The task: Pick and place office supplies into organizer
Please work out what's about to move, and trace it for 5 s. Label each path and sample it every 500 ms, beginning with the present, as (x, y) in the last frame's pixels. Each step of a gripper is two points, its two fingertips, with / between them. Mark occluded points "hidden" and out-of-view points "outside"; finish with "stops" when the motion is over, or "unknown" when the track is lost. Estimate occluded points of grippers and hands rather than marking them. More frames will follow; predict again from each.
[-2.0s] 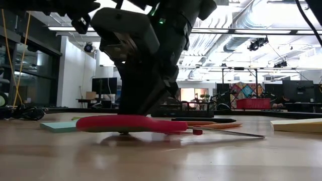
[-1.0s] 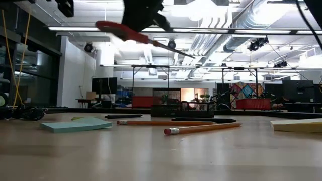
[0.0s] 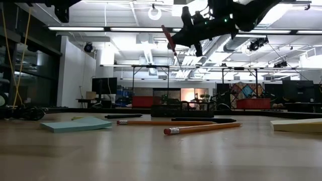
red-handled scissors: (172, 45) (172, 49) (163, 57) (157, 71) (150, 85) (140, 96) (123, 104) (106, 111) (103, 113) stops
robot's left gripper: outside (90, 7)/(89, 3) (91, 9)/(90, 5) (91, 10)/(91, 6) (91, 10)/(91, 6) (91, 13)/(91, 9) (91, 15)/(91, 12) (90, 23)/(90, 20) (89, 19)/(89, 15) (74, 40)/(76, 38) (91, 44)/(92, 42)
robot's right gripper: (170, 41)/(170, 41) (172, 49)/(172, 49) (162, 52)/(162, 52) (153, 65)/(153, 65) (153, 68)/(154, 70) (151, 73)/(152, 75) (150, 74)/(151, 77) (133, 61)/(133, 64) (131, 56)/(131, 59) (122, 55)/(123, 59) outside

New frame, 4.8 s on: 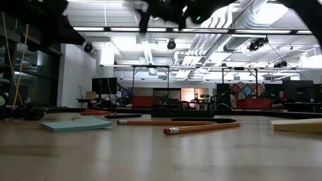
robot's left gripper: (85, 44)/(86, 42) (95, 57)/(96, 56) (101, 79)/(102, 78) (97, 93)/(97, 92) (94, 104)/(93, 104) (92, 107)/(91, 108) (91, 107)/(91, 107) (90, 113)/(89, 113) (89, 113)/(89, 113) (91, 105)/(90, 105) (86, 113)/(83, 113)
robot's right gripper: outside outside outside outside outside outside outside outside/(198, 1) stops

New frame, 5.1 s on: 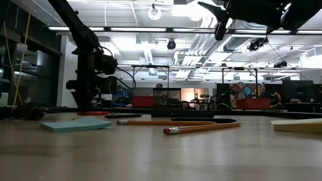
red-handled scissors: (101, 114) (100, 114) (100, 114) (99, 114) (100, 114) (106, 106) (110, 96) (119, 74) (133, 59) (146, 66) (145, 70)
robot's left gripper: (86, 113)/(83, 114) (87, 112)/(84, 112) (90, 110)/(88, 110) (85, 115)/(83, 115) (84, 115)/(84, 115) (90, 107)/(90, 107) (91, 99)/(91, 99) (111, 71)/(111, 71) (112, 63)/(112, 63) (132, 63)/(132, 63) (133, 64)/(132, 64)
robot's right gripper: outside/(198, 2) (199, 1)/(197, 6) (199, 0)/(197, 6) (199, 0)/(197, 5) (198, 1)/(197, 6) (198, 2)/(197, 7) (197, 5)/(196, 10) (198, 9)/(197, 14) outside outside outside

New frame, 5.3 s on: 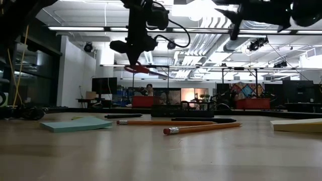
red-handled scissors: (145, 71) (156, 68) (182, 50) (187, 46) (190, 44) (191, 43) (200, 35) (202, 43) (202, 54) (198, 57) (190, 57)
robot's left gripper: (132, 66)/(132, 66) (144, 66)/(144, 66) (162, 57)/(162, 57) (165, 54)/(165, 54) (167, 53)/(167, 53) (168, 53)/(168, 53) (176, 48)/(176, 48) (181, 46)/(181, 46) (190, 26)/(189, 26) (206, 0)/outside (169, 10)/(169, 10)
robot's right gripper: (215, 4)/(214, 9) (222, 38)/(224, 48) (221, 44)/(223, 58) (213, 30)/(212, 48) (198, 36)/(199, 55) (191, 35)/(192, 54) (191, 33)/(192, 52) (195, 46)/(195, 47) (192, 52)/(192, 53) (193, 59)/(193, 59) (188, 53)/(188, 54)

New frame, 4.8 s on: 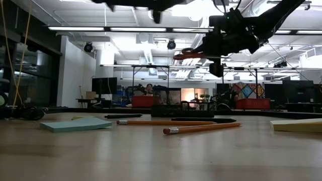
red-handled scissors: (196, 56) (181, 59) (171, 63) (164, 68) (161, 65) (163, 73) (161, 83) (163, 89) (161, 87) stops
robot's left gripper: outside (156, 11)/(156, 10) (151, 11)/(151, 11) (151, 10)/(151, 9) stops
robot's right gripper: (192, 54)/(192, 54) (180, 54)/(180, 54) (169, 58)/(169, 58) (161, 65)/(161, 65) (158, 58)/(159, 58) (162, 75)/(162, 75) (159, 80)/(159, 80) (163, 88)/(163, 88) (161, 91)/(163, 91) (162, 94)/(165, 96) (160, 92)/(165, 94)

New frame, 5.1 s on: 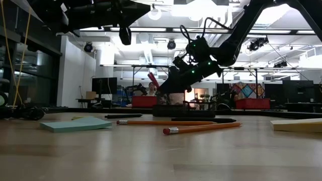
robot's left gripper: (151, 8)/(151, 8) (150, 7)/(150, 7) (151, 14)/(151, 14) (152, 24)/(151, 17) (152, 26)/(151, 18) (150, 34)/(150, 27) (117, 32)/(117, 30) (105, 26)/(106, 24) stops
robot's right gripper: (159, 90)/(164, 93) (160, 84)/(165, 86) (168, 42)/(172, 50) (191, 50)/(195, 62) (204, 50)/(204, 61) (202, 57)/(209, 66) (201, 57)/(209, 66) (197, 95)/(203, 99) (200, 107)/(201, 108) (193, 108)/(195, 110) (200, 120)/(201, 119)

